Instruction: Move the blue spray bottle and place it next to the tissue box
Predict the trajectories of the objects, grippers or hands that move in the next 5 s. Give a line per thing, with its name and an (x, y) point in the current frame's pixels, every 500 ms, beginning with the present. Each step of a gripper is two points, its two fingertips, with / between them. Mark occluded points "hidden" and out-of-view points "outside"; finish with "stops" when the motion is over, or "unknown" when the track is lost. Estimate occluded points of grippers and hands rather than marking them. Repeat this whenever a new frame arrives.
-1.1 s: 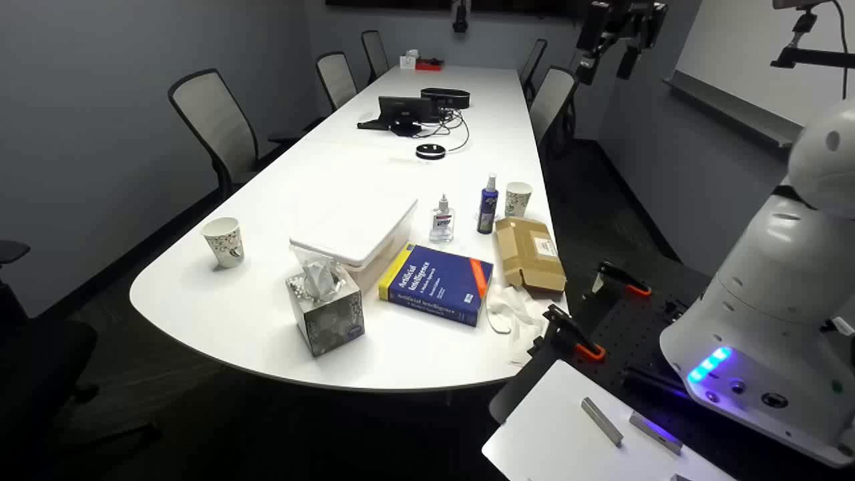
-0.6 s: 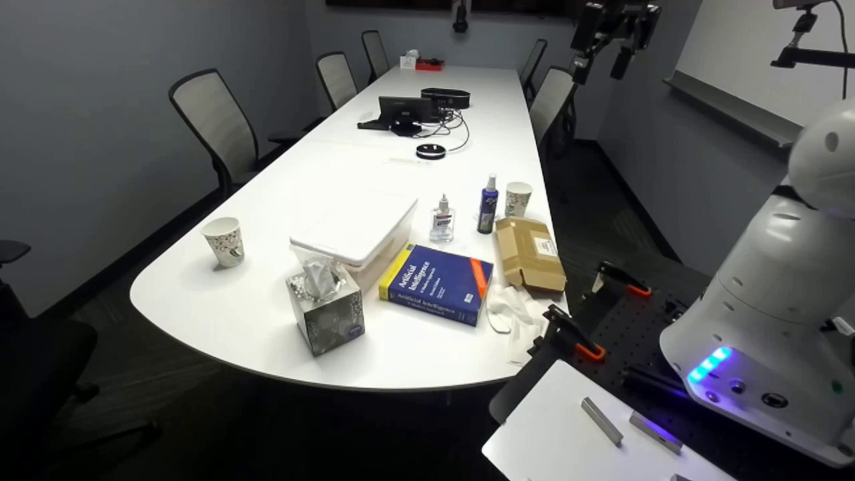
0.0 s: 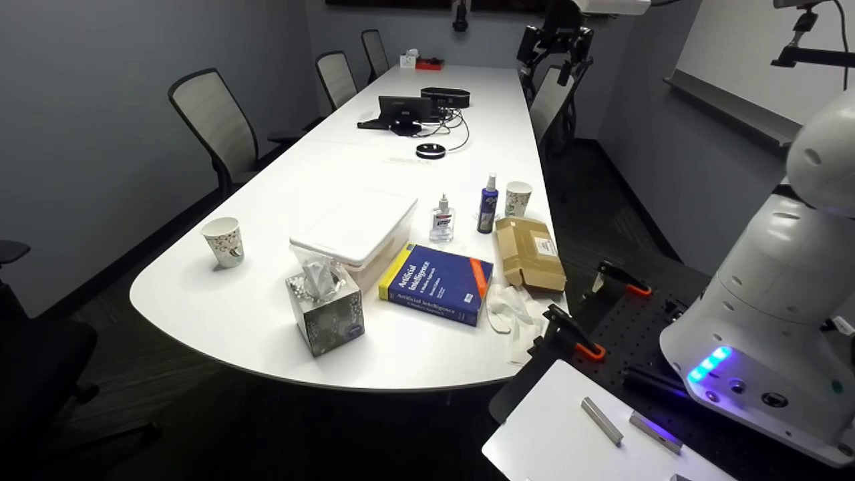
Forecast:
blue spray bottle: (488, 207) (488, 207) (488, 207) (488, 207) (488, 207) (488, 207) (487, 207) (485, 207) (481, 183) (478, 167) (472, 176)
gripper: (560, 84)/(528, 86) (526, 109)/(496, 112) (511, 146)/(484, 148) (510, 166)/(483, 167) (507, 178)/(480, 179) (505, 181)/(481, 181) (497, 184)/(488, 185) (496, 183)/(488, 184) (492, 160)/(484, 160) (484, 137)/(475, 139) (481, 141)/(471, 144)

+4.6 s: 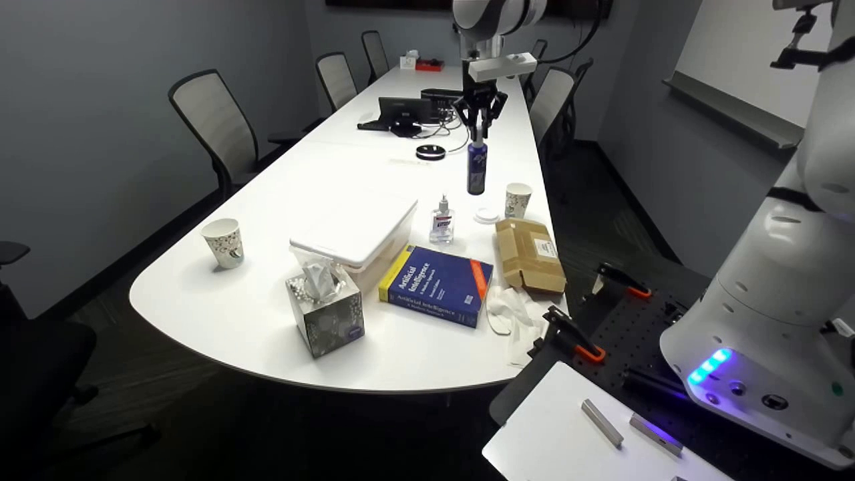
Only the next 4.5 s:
blue spray bottle: (477, 164) (471, 178) (451, 205) (425, 238) (412, 267) (399, 287) (387, 303) stops
gripper: (483, 136)/(474, 138) (479, 143)/(469, 147) (460, 173)/(452, 179) (429, 204)/(422, 211) (415, 233)/(411, 241) (400, 256)/(395, 264) (388, 267)/(384, 275) (382, 251)/(368, 272) (393, 199)/(368, 216) (434, 157)/(404, 168)

